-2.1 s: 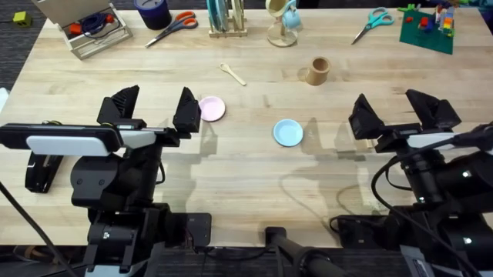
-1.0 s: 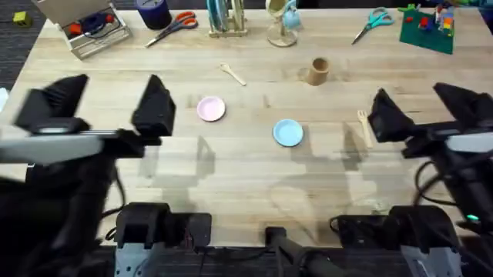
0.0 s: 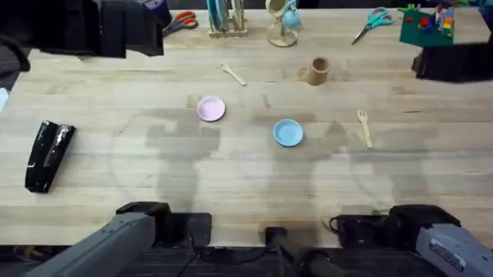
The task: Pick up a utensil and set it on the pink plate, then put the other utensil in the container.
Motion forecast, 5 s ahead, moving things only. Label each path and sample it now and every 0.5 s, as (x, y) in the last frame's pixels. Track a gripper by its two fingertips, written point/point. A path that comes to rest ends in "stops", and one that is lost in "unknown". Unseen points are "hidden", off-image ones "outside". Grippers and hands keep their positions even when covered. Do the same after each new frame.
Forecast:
small wooden spoon: (233, 74) (233, 74) (233, 74) (233, 74) (233, 74) (233, 74) (233, 74) (235, 73) (234, 76) (228, 86) (222, 74)
robot's left gripper: (80, 44)/(146, 47) (87, 38)/(150, 38) (151, 47)/(199, 32) (202, 47)/(241, 33) (211, 64)/(243, 52) (217, 72)/(245, 59) (223, 78)/(249, 65) (237, 73)/(238, 72) (234, 77)/(234, 77) (228, 86)/(228, 86) (221, 74)/(221, 74)

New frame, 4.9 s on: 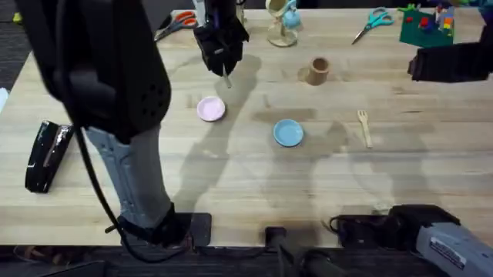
small wooden spoon: (223, 71) (214, 88) (216, 102) (213, 102) (210, 103) stops
robot's left gripper: (223, 72)/(223, 72) (213, 88)/(213, 88) (215, 102)/(215, 102) (210, 99)/(210, 99) (209, 97)/(209, 97) (209, 105)/(209, 105) (210, 103)/(210, 103) (210, 104)/(211, 104) (208, 105)/(212, 104) (204, 103)/(212, 102) (171, 78)/(214, 74)

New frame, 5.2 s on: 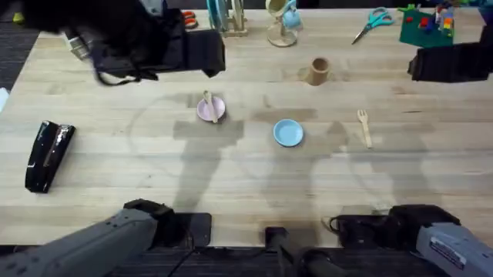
robot's left gripper: (157, 75)/(206, 70) (119, 83)/(178, 77) (94, 80)/(161, 99) (152, 82)/(202, 117) (202, 82)/(237, 120) (207, 72)/(237, 116) (215, 70)/(242, 117) stops
robot's right gripper: (415, 64)/(476, 61) (415, 64)/(476, 61) (415, 64)/(476, 61) (415, 64)/(476, 61) (412, 81)/(471, 78) (396, 98)/(449, 95) (373, 117)/(418, 114) (356, 125)/(395, 122) (351, 126)/(386, 125) (346, 129)/(380, 128) (360, 126)/(363, 126)

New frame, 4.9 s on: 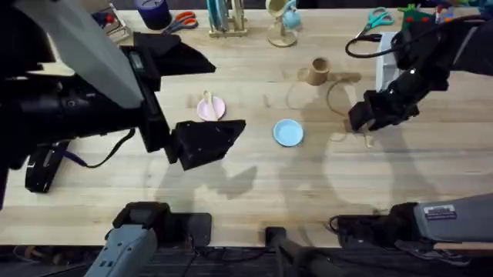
small wooden fork: (365, 128) (362, 128) (374, 94) (393, 46) (409, 8) (409, 2) (389, 3) (374, 9) (355, 17) (334, 28) (325, 48)
robot's right gripper: (356, 127)/(369, 127) (362, 126)/(362, 126) (369, 99)/(369, 99) (400, 32)/(400, 32) outside outside outside outside (352, 12)/(352, 12) (335, 30)/(335, 30) (326, 47)/(326, 46)

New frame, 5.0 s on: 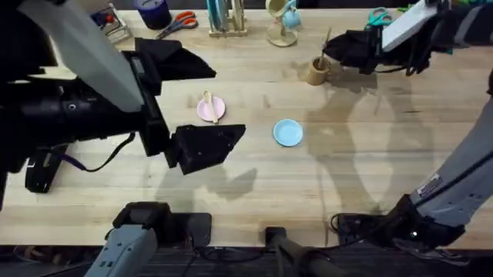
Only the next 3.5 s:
small wooden fork: (325, 48) (321, 56) (315, 63) stops
robot's right gripper: (326, 47)/(326, 46) (323, 55)/(324, 52) (322, 58)/(323, 49) (331, 46)/(333, 23) (343, 23)/outside (372, 47)/(391, 17) (395, 110)/(427, 81) (402, 125)/(437, 97)

